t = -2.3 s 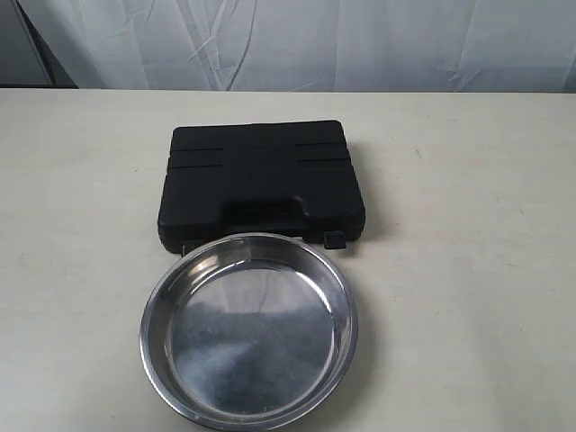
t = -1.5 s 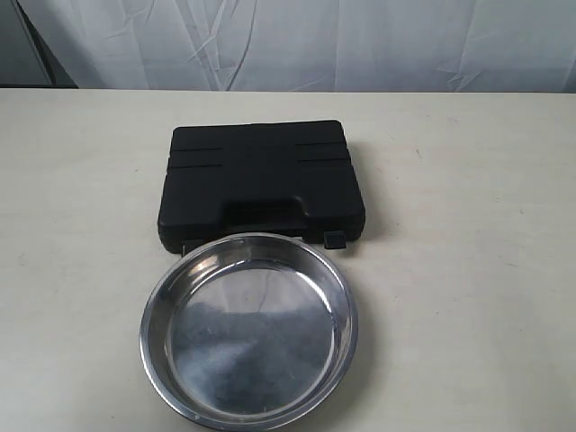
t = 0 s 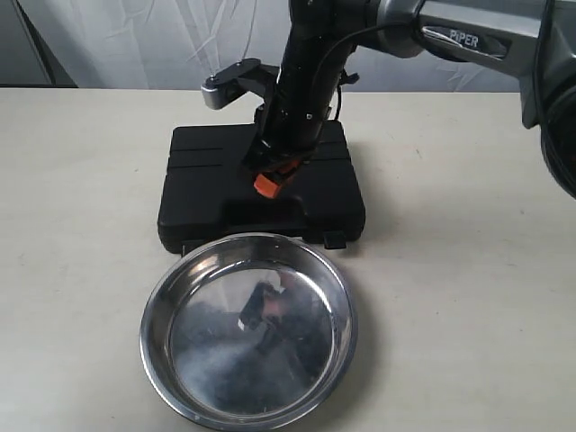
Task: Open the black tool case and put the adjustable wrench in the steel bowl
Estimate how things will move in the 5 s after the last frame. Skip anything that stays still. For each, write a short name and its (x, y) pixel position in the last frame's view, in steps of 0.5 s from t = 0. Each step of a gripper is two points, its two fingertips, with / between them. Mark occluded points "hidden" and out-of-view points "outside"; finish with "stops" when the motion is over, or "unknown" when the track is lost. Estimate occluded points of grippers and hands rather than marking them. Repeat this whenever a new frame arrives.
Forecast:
black tool case: (262, 185) (262, 185) (262, 185) (262, 185) (262, 185) (262, 185) (264, 181) (264, 182) (264, 183) (263, 181) (268, 174)
robot's right gripper: (261, 196)/(276, 182) (254, 227)/(266, 207) (265, 245)/(274, 224) (269, 238)/(279, 216) (284, 230)/(292, 209) (283, 231)/(290, 209) (286, 225)/(292, 202) (279, 239)/(284, 217) (279, 236)/(282, 220) (274, 213)/(277, 197) (269, 169)/(275, 153)

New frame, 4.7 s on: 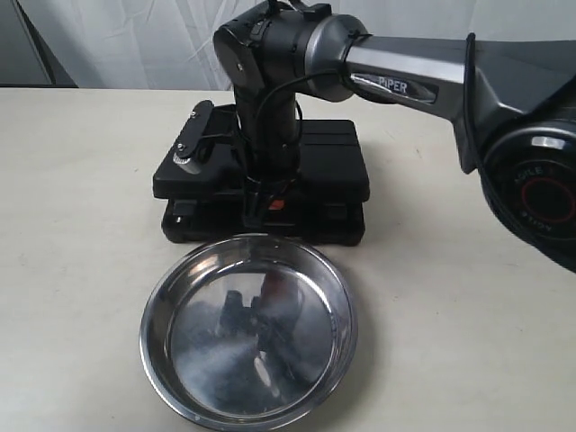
black tool case: (263, 180) (272, 169) (275, 162) (301, 149) (315, 143) (329, 141) (344, 140) (360, 139) (373, 144) (383, 152) (394, 160)
adjustable wrench with black handle: hidden (288, 175) (284, 183) (300, 181) (310, 180) (317, 179) (325, 178) (334, 176) (338, 176) stops
robot's right gripper: (272, 208)/(276, 192) (268, 128)/(274, 114) (268, 87)/(273, 76) (300, 59)/(306, 48) (315, 51)/(322, 40) (342, 40)/(351, 31) (384, 33)/(393, 25) (388, 33)/(398, 25) (416, 28)/(426, 20) (430, 34)/(470, 7) (456, 16)/outside

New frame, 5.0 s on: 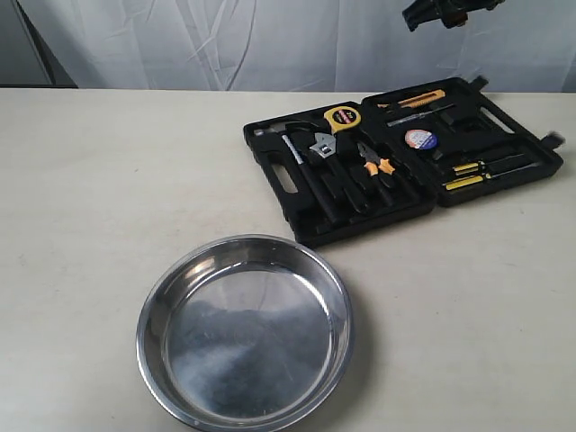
black tool case: (394, 160) (394, 160) (394, 160) (394, 160) (394, 160) (394, 160) (394, 160) (392, 161) (383, 165) stops
adjustable wrench with black handle: (341, 174) (341, 174) (341, 174) (341, 174) (341, 174) (341, 174) (341, 174) (341, 175) (337, 181) (336, 179) (337, 151)
robot's right gripper: (456, 16)/outside (353, 91)/(387, 82) (327, 154)/(356, 148) (318, 157)/(346, 148) (323, 161)/(352, 151) (320, 168)/(348, 158) (323, 172)/(337, 166) (321, 180)/(335, 173) (318, 179)/(332, 173) (318, 179)/(332, 172) (317, 150)/(332, 143)

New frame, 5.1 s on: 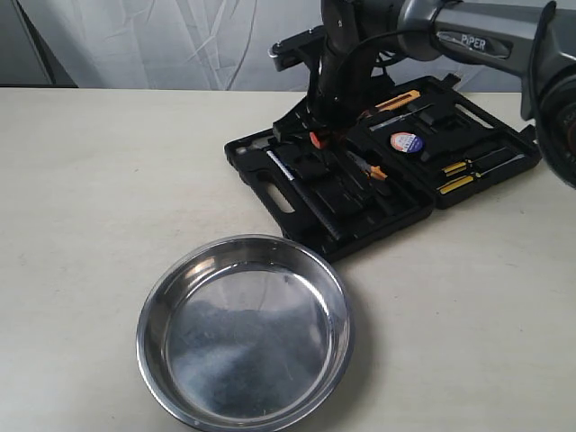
adjustable wrench with black handle: (337, 146) (307, 208) (277, 270) (267, 301) (270, 312) (273, 323) (269, 332) stops
robot's right gripper: (317, 144)/(332, 136) (279, 154)/(295, 146) (260, 269)/(277, 255) (244, 317)/(261, 304) (244, 318)/(261, 305) (247, 322)/(263, 309) (243, 310)/(259, 299) (252, 196)/(253, 196) (314, 184)/(314, 183) (445, 148)/(446, 148) outside

